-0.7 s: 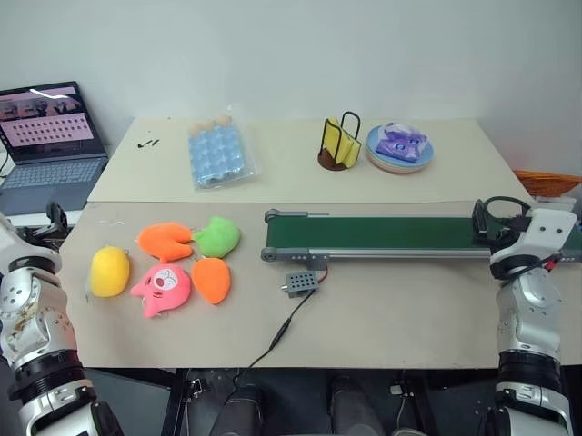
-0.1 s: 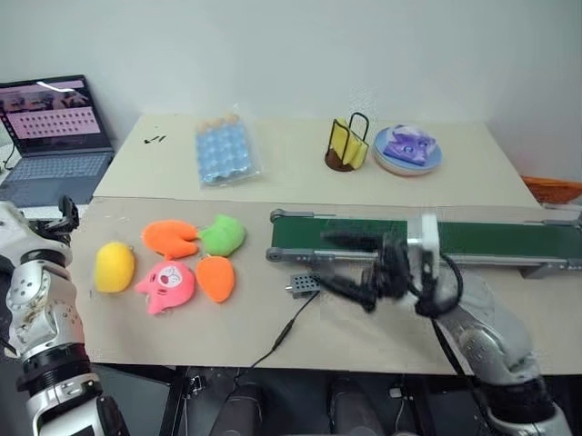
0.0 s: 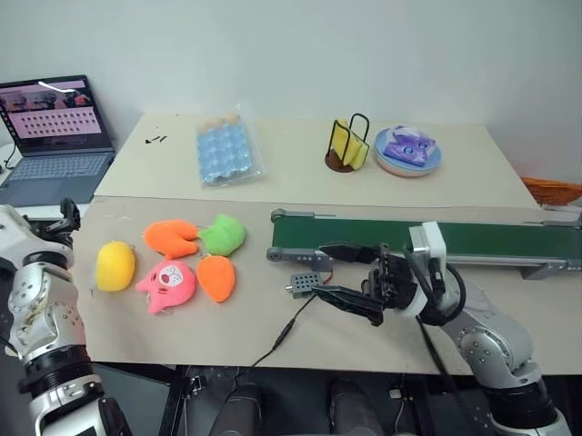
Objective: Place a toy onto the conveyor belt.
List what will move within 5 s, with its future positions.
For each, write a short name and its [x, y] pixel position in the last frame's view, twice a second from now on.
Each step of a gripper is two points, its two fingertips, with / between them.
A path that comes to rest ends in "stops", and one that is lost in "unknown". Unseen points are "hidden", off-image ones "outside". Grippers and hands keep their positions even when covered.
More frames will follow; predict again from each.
yellow plush toy: [112, 268] [112, 268] [112, 268] [112, 268] [112, 268] [115, 267] [119, 264] [119, 264] [116, 265] [193, 224] [258, 196]
left gripper: [67, 199]/[67, 209] [87, 219]/[86, 229] [107, 239]/[104, 250] [119, 252]/[116, 263] [101, 254]/[99, 266] [105, 267]/[102, 279] [126, 256]/[121, 271] [125, 255]/[121, 270] [118, 268]/[117, 273] [190, 226]/[188, 233] [252, 198]/[248, 205]
right gripper: [318, 247]/[312, 289] [314, 254]/[304, 294] [309, 261]/[297, 300] [306, 267]/[291, 304] [307, 266]/[291, 302] [308, 266]/[291, 300] [310, 266]/[292, 299] [312, 265]/[295, 297] [315, 267]/[296, 298] [312, 266]/[294, 295] [311, 263]/[292, 291]

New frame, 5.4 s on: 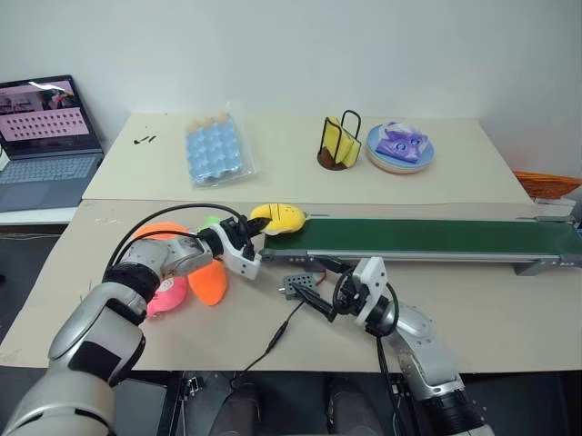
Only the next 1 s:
yellow plush toy: [277, 219] [301, 221] [331, 222]
left gripper: [271, 219]/[267, 224] [260, 205]/[261, 220] [246, 185]/[254, 214]

